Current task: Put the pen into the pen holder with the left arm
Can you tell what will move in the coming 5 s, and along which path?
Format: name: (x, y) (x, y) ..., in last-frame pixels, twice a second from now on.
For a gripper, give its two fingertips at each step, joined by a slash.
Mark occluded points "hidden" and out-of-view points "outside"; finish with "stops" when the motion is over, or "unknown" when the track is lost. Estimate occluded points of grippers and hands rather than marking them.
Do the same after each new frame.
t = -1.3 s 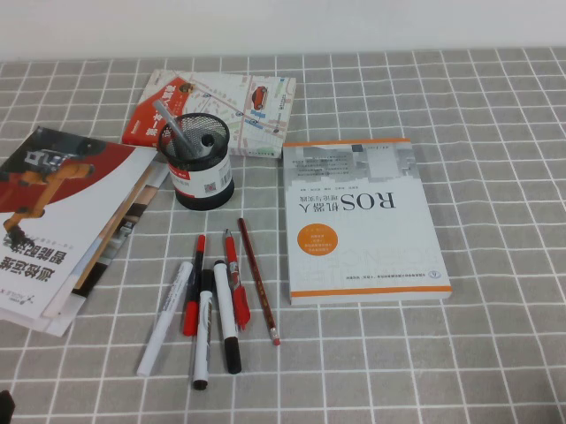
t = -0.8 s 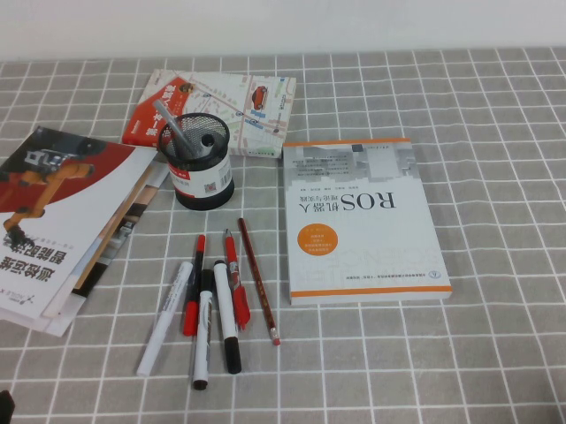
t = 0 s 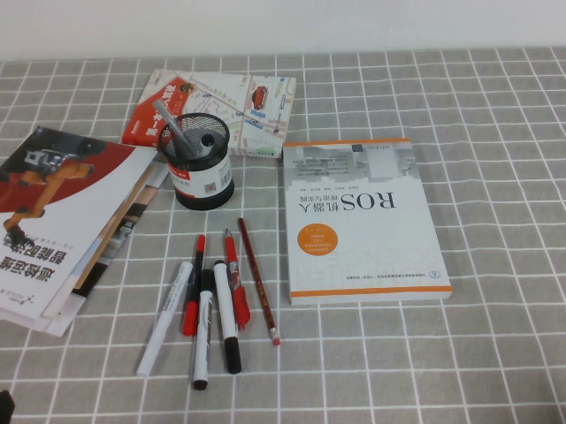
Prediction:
all-white marker pen: (164, 318) (164, 318) (164, 318) (164, 318) (164, 318) (164, 318) (164, 318) (164, 318) (160, 312) (157, 265) (141, 146)
robot's left gripper: outside outside outside (14, 329)/(14, 329) (124, 303)/(124, 303) (160, 307)/(160, 307) (160, 310)/(173, 314) (155, 323)/(171, 328) (157, 325)/(166, 328) (159, 263)/(168, 266) (133, 131)/(143, 132)

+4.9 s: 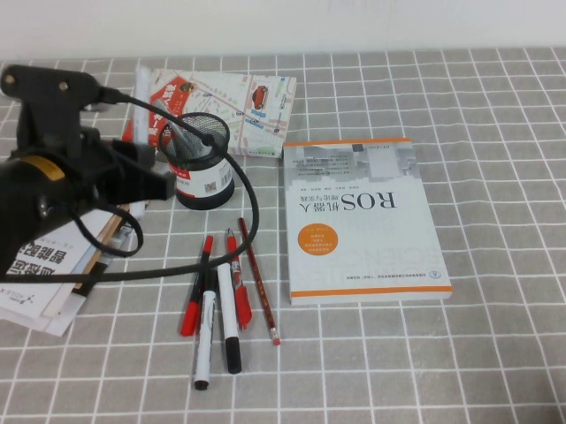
all-white marker pen: (139, 154) (151, 116) (163, 78) (192, 89) (196, 117) (193, 129) (190, 135) (187, 141) stops
robot's left gripper: (137, 146)/(147, 148) (132, 112)/(143, 114) (164, 77)/(174, 78) (194, 79)/(203, 80) (190, 95)/(203, 96) (184, 97)/(202, 99) (146, 45)/(147, 45) (46, 177)/(47, 177) (52, 270)/(52, 270) outside outside

